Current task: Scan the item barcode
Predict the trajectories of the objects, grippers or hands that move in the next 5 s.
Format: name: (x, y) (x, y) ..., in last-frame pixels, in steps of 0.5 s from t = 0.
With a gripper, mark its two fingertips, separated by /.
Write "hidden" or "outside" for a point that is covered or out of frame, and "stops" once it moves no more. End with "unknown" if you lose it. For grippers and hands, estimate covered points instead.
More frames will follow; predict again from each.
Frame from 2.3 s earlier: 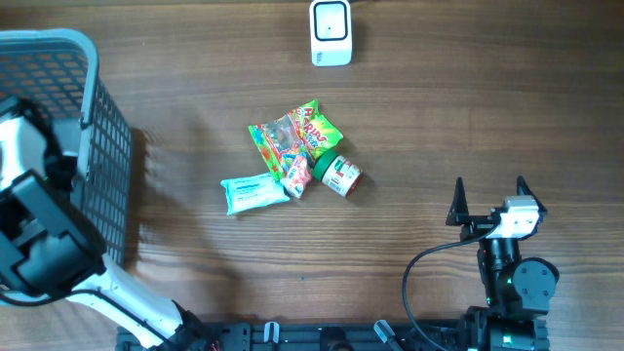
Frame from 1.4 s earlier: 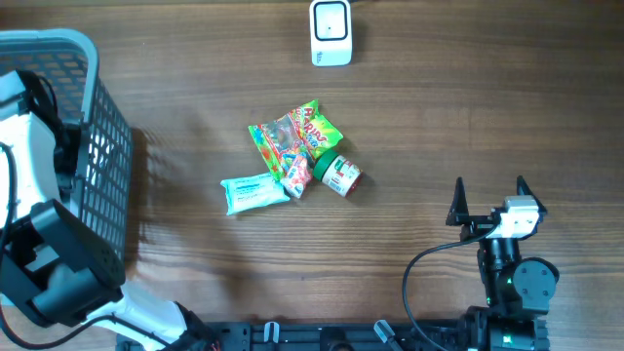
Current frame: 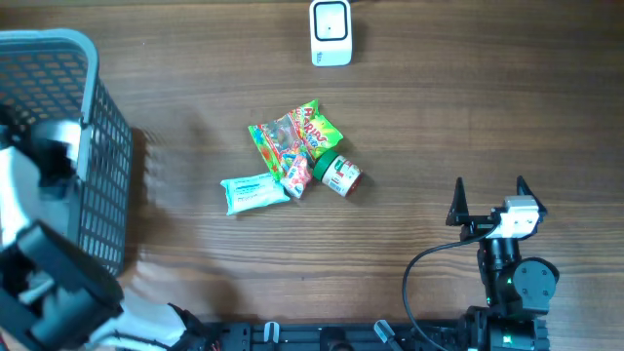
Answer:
white pouch: (57, 139) (59, 93) (108, 59) (320, 81) (398, 137) (399, 158) stops
green-lidded jar: (338, 174) (338, 174) (338, 174) (338, 174) (336, 175) (329, 183) (343, 184) (344, 184) (349, 184) (341, 184) (348, 184)
robot's left gripper: (65, 174)/(65, 174) (20, 138)/(20, 138) (106, 87)/(106, 87) (310, 100)/(310, 100) (374, 148)/(374, 148) (344, 113)/(392, 110) outside outside outside outside outside
robot's right gripper: (460, 179)/(516, 177) (460, 179)/(516, 177) (460, 179)/(516, 177) (460, 179)/(516, 177) (460, 179)/(516, 177) (460, 179)/(516, 177) (460, 179)/(516, 177) (440, 181)/(469, 189) (423, 194)/(405, 208) (432, 192)/(433, 234) (446, 168)/(460, 219)

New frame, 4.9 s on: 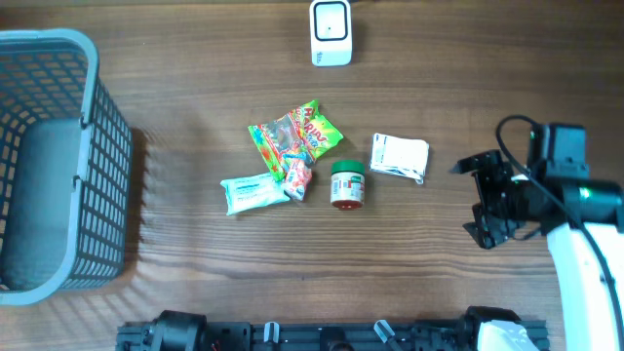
robot's left gripper: outside outside outside outside outside outside outside/(16, 296) outside/(36, 285) outside/(41, 284) stops
robot's right gripper: (451, 170)/(465, 222) (421, 144)/(425, 192) (406, 143)/(408, 186) (401, 136)/(404, 179) (406, 122)/(414, 165) (417, 108)/(443, 146) (408, 116)/(439, 148) (402, 128)/(433, 158) (402, 128)/(432, 159) (402, 123)/(428, 157) (406, 135)/(425, 161)

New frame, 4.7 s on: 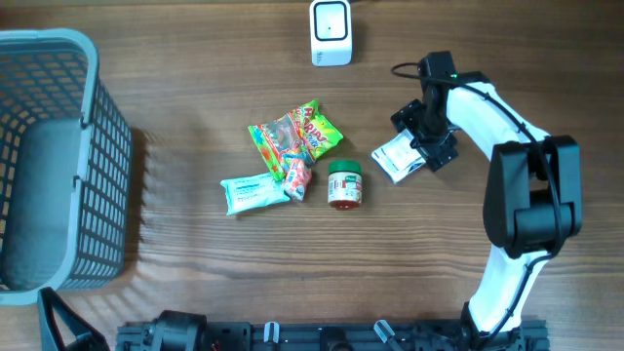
white pouch: (403, 154) (389, 144) (366, 120) (362, 112) (358, 115) hidden hidden hidden hidden hidden (618, 146)
robot's left gripper: outside/(41, 284) outside/(66, 278) (56, 268)/(135, 251) (125, 195)/(189, 191) (180, 198)/(233, 207) (184, 208)/(234, 216) stops
robot's right gripper: (402, 132)/(428, 165) (400, 132)/(421, 157) (355, 90)/(363, 103) (357, 100)/(367, 104) (349, 90)/(367, 86) (382, 5)/outside outside (311, 14)/outside outside (622, 111)/outside (447, 54)/(487, 76)

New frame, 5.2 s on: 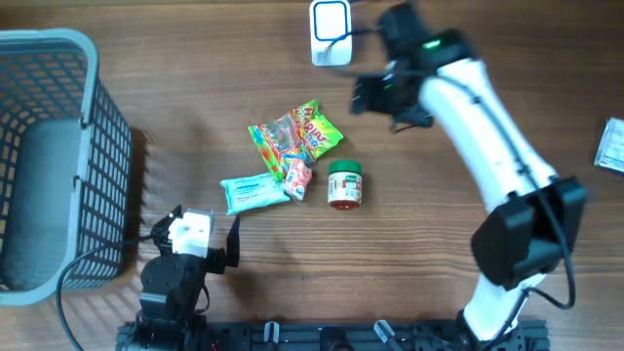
green-lidded jar: (344, 184) (344, 184) (338, 184) (338, 184) (334, 184) (321, 179) (308, 174) (326, 163) (344, 153) (359, 144) (360, 145)
robot's right gripper: (356, 110)/(404, 119) (317, 154)/(363, 161) (311, 183)/(354, 192) (326, 164)/(366, 175) (317, 166)/(359, 170) (324, 171)/(352, 173) (293, 155)/(319, 160) (335, 130)/(366, 129) (342, 127)/(388, 123) (341, 127)/(376, 156) (346, 132)/(363, 164)

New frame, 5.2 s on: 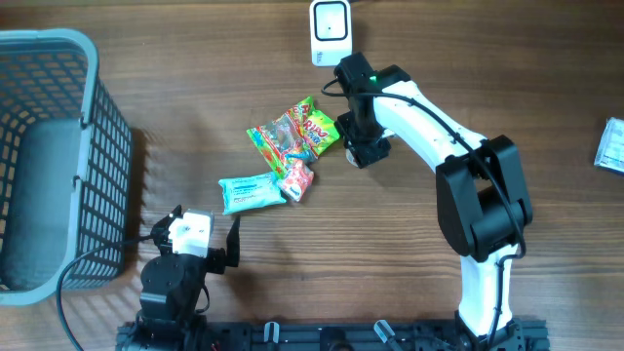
white pouch: (618, 146) (618, 146) (618, 146) (618, 146) (618, 146) (618, 146) (618, 146) (618, 146) (618, 146) (619, 150) (620, 165)
green-lidded jar: (361, 145) (348, 145) (341, 142) (385, 139) (388, 146) (381, 156) (374, 166) (359, 24) (329, 8) hidden (600, 113)
robot's right gripper: (347, 141)/(362, 164) (331, 140)/(352, 160) (327, 134)/(346, 157) (374, 129)/(410, 154) (377, 131)/(415, 151) (377, 151)/(402, 164) (352, 165)/(377, 185) (338, 26)/(366, 32) (316, 5)/(343, 1) (552, 55)/(584, 66) (622, 51)/outside

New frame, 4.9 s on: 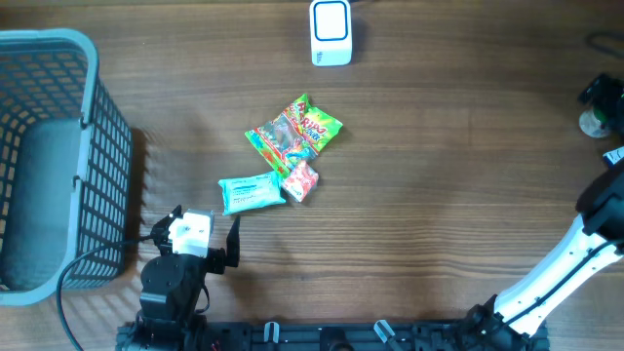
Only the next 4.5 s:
colourful Haribo candy bag: (293, 135) (293, 135) (300, 141) (301, 105) (307, 145) (318, 146) (372, 153) (372, 153) (315, 137) (294, 140)
small red and white packet: (299, 180) (299, 180) (305, 184) (319, 189) (325, 191) (332, 196) (353, 208) stops
robot's right gripper: (587, 95)/(622, 124) (327, 80)/(365, 98) (288, 133)/(311, 146) (306, 114)/(306, 114) (301, 145)/(301, 146) (299, 140)/(300, 140) (348, 122)/(386, 137) (373, 128)/(393, 160) (311, 142)/(311, 143) (290, 143)/(290, 144)

